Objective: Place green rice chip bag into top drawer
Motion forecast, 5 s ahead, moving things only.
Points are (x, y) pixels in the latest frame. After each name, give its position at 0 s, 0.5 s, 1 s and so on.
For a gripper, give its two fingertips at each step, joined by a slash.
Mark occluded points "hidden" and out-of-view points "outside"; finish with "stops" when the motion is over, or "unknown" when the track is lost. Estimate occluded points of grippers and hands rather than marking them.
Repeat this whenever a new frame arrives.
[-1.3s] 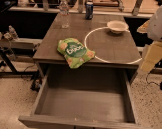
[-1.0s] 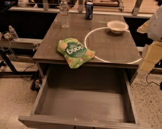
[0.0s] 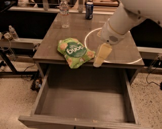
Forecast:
green rice chip bag: (75, 52) (75, 52) (75, 52) (73, 50) (75, 49) (81, 50) (91, 50) (98, 51) (96, 54) (91, 63) (90, 80)
robot gripper: (97, 35)/(96, 66) (87, 38)/(86, 66) (77, 42)/(76, 66) (76, 44)/(75, 62) (78, 46)/(77, 58) (84, 47)/(83, 55) (94, 45)/(93, 55) (102, 45)/(101, 55) (100, 47)/(100, 58) (96, 56)/(99, 67) (96, 75)/(102, 84)

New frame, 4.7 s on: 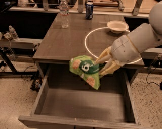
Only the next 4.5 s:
green rice chip bag: (89, 71) (90, 82) (92, 88) (89, 90) (90, 89) (91, 91) (95, 96) (97, 99) stops
robot gripper: (95, 63)/(99, 74) (96, 77)/(103, 86) (98, 84)/(105, 91) (94, 86)/(102, 92) (95, 86)/(102, 91) (94, 86)/(102, 92) (92, 84)/(102, 93) (94, 87)/(98, 90) (94, 82)/(106, 92) (98, 66)/(121, 89)

